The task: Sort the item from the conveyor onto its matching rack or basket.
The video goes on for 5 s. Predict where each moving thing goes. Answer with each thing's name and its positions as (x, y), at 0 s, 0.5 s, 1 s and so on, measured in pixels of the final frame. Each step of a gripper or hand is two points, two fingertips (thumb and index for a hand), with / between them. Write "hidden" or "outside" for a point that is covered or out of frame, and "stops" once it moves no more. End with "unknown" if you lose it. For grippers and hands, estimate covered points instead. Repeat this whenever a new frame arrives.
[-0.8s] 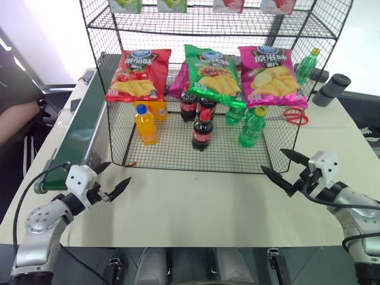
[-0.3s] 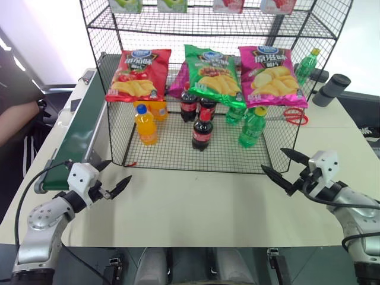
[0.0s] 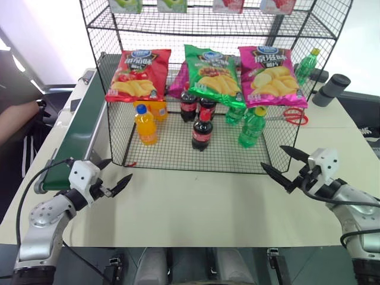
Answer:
cola bottle with red cap: (202, 131) (202, 131) (202, 131) (167, 137) (131, 144) (82, 83) (97, 43) (102, 53) (93, 65) (86, 78) (77, 96)
left gripper: (112, 159)/(133, 173) (112, 159)/(132, 173) (113, 160)/(133, 175) (111, 162)/(132, 177) (110, 163)/(130, 178) (99, 161)/(121, 172) (79, 155)/(104, 161) (58, 147)/(87, 149) (53, 141)/(84, 142) (54, 141)/(84, 140) (57, 141)/(86, 141)
right gripper: (280, 145)/(260, 162) (278, 144)/(259, 162) (277, 150)/(258, 166) (276, 150)/(257, 167) (276, 151)/(257, 168) (270, 145)/(252, 163) (261, 136)/(243, 154) (250, 135)/(233, 152) (238, 142)/(222, 161) (222, 150)/(208, 172) (212, 153)/(198, 176)
human hand: outside outside (148, 116)/(158, 123) (124, 122)/(135, 122) (99, 128)/(111, 121) (58, 61)/(75, 58) (82, 25)/(95, 21) (90, 24)/(104, 22) outside outside outside

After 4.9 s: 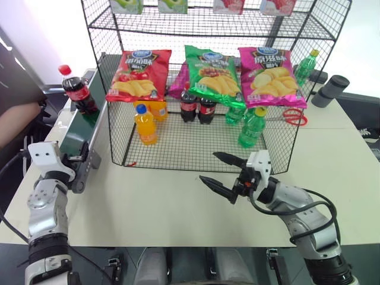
cola bottle with red cap: (78, 92) (69, 110) (60, 128) (49, 131) (140, 143) (183, 150) (193, 154) (197, 146) (200, 137) (202, 130) (201, 128)
left gripper: (58, 141)/(87, 141) (54, 142)/(83, 141) (50, 143)/(79, 140) (45, 137)/(76, 134) (136, 146)/(157, 159) (180, 151)/(194, 174) (191, 153)/(203, 180) (179, 151)/(193, 174) (161, 146)/(178, 165) (147, 143)/(166, 158) (142, 146)/(161, 160)
right gripper: (213, 153)/(199, 176) (210, 154)/(197, 178) (208, 156)/(195, 180) (206, 156)/(192, 179) (200, 148)/(187, 173) (198, 146)/(185, 170) (199, 147)/(185, 168) (203, 141)/(188, 157) (206, 134)/(190, 144) (211, 128)/(194, 136) (232, 133)/(213, 147)

